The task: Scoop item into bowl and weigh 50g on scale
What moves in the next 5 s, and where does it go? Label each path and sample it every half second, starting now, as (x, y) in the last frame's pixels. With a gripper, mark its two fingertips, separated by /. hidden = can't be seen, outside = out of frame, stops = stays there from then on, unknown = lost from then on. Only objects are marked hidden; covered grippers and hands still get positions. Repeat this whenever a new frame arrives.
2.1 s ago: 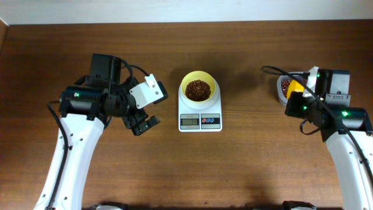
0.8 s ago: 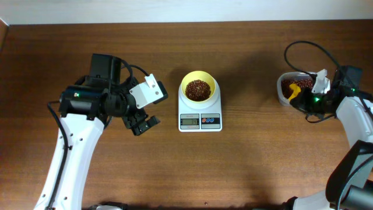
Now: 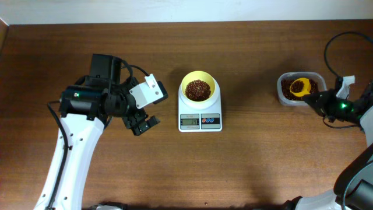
yellow measuring scoop: (302, 89) (288, 79) (220, 78) (212, 76) (210, 76) (210, 77) (206, 77) (206, 78) (205, 81) (249, 77) (295, 75)
robot's right gripper: (303, 97)/(303, 97) (290, 89)/(290, 89) (225, 88)/(225, 88) (217, 83)/(217, 83) (215, 88)/(215, 88) (218, 85)/(218, 85) (216, 84)/(216, 84) (214, 88)/(214, 88) (209, 91)/(209, 91) (243, 77)/(243, 77) (312, 96)/(312, 96)

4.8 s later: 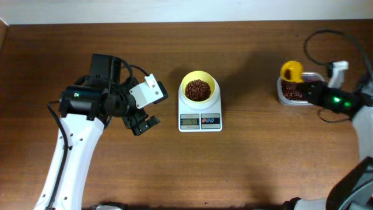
yellow measuring scoop: (295, 75) hidden (207, 79) (205, 82) (205, 82) (206, 80) (206, 82) (198, 88) (199, 85) (214, 75) (274, 57)
robot's right gripper: (295, 84)/(295, 84) (317, 98)/(317, 98) (221, 84)/(221, 84) (215, 87)/(215, 87) (211, 88)/(211, 88) (209, 93)/(209, 92) (211, 89)/(211, 89) (204, 96)/(204, 96) (211, 88)/(211, 88) (209, 89)/(209, 89) (283, 67)/(283, 67)

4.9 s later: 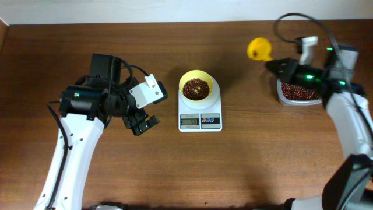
yellow measuring scoop: (263, 52) (317, 76) (302, 70) (290, 111) (282, 154) (285, 164) stops
robot's right gripper: (265, 64)/(265, 64) (314, 86)/(314, 86) (301, 83)/(301, 83) (278, 141)/(279, 141) (262, 150)/(284, 164) (273, 95)/(293, 105) (254, 122)/(274, 115) (252, 160)/(279, 143) (252, 146)/(280, 130) (255, 129)/(287, 118) (261, 130)/(292, 124)

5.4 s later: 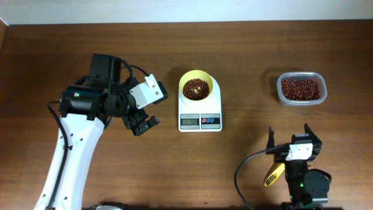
robot's left gripper: (145, 93)/(158, 120) (145, 93)/(158, 120) (145, 93)/(158, 120) (101, 118)/(132, 132) (88, 205)/outside outside (91, 134)/(128, 138) (106, 127)/(137, 131) (106, 127)/(137, 130) (102, 128)/(133, 129) (102, 128)/(133, 129)

